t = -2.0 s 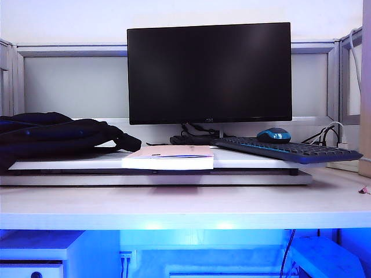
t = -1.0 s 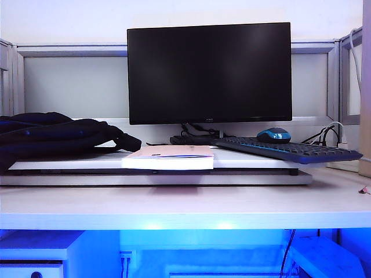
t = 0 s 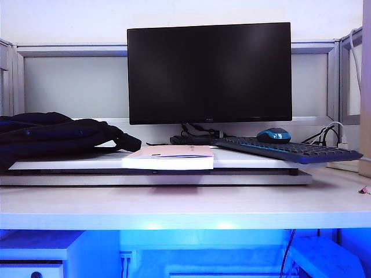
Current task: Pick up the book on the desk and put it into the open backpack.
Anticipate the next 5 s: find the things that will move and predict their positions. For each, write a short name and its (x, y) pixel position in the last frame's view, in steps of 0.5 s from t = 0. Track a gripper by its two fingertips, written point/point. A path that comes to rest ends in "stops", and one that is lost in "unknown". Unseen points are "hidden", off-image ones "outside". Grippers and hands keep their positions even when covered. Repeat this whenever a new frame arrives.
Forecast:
pink book: (169, 157) (169, 157) (169, 157) (169, 157) (169, 157) (169, 157) (169, 157) (168, 156) (166, 153) (163, 146) (161, 133)
robot's left gripper: outside outside outside outside (13, 71)/(13, 15) (32, 60)/(35, 9) (34, 78)/(42, 30) (34, 78)/(42, 30) (35, 77)/(43, 30) (29, 87)/(40, 44) (18, 118)/(31, 78)
robot's right gripper: outside outside outside outside/(330, 5) (260, 13)/(272, 67) (234, 88)/(247, 136) (208, 118)/(219, 161) (194, 141)/(207, 183) (182, 152)/(184, 158) (179, 138)/(180, 144) (178, 119)/(179, 125)

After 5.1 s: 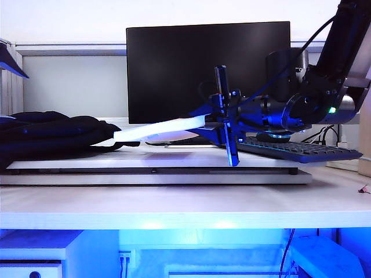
pink book: (161, 131) (164, 98) (158, 59) (135, 59) (124, 64) (118, 75) (98, 93) (86, 106) (82, 116) (76, 117) (72, 118)
black backpack: (56, 137) (56, 137) (56, 136) (56, 135) (57, 123) (59, 115) (60, 110) (62, 109) (64, 110) (66, 112) (66, 112)
robot's left gripper: (16, 119)/(30, 79) (11, 139)/(28, 101) (18, 121)/(33, 85) (28, 124)/(32, 117) (37, 89)/(38, 87) (39, 72)/(39, 70) (35, 59)/(35, 57) (40, 57)/(40, 55) (47, 56)/(47, 54) (87, 56)/(87, 54) (86, 55)/(86, 53)
robot's right gripper: (178, 118)/(178, 124) (182, 83)/(183, 89) (177, 45)/(177, 51) (158, 42)/(158, 48) (150, 48)/(150, 55) (133, 57)/(134, 63) (116, 81)/(117, 86) (99, 98)/(101, 103) (96, 106)/(97, 111) (81, 103)/(83, 108) (78, 80)/(85, 118)

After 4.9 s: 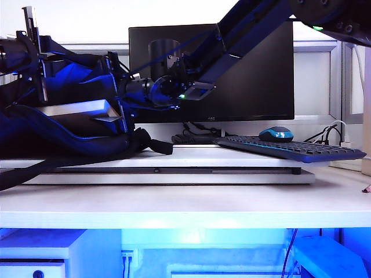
black backpack: (66, 112) (67, 115) (70, 123) (71, 126) stops
robot's left gripper: (88, 55)/(87, 53) (80, 61)/(80, 59) (89, 81)/(89, 78) (109, 82)/(107, 35) outside outside (27, 8)/outside (10, 12)/outside outside outside outside
robot's right gripper: (76, 81)/(84, 118) (78, 27)/(82, 69) outside/(85, 16) outside/(93, 6) outside (173, 1)/(194, 29) (233, 25)/(257, 37) outside (274, 23)/(299, 30) (286, 42)/(308, 47) outside/(356, 5)

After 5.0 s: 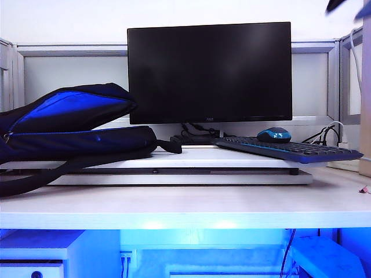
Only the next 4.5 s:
robot's right gripper: (326, 7)/(353, 15) outside outside outside outside outside outside outside outside outside

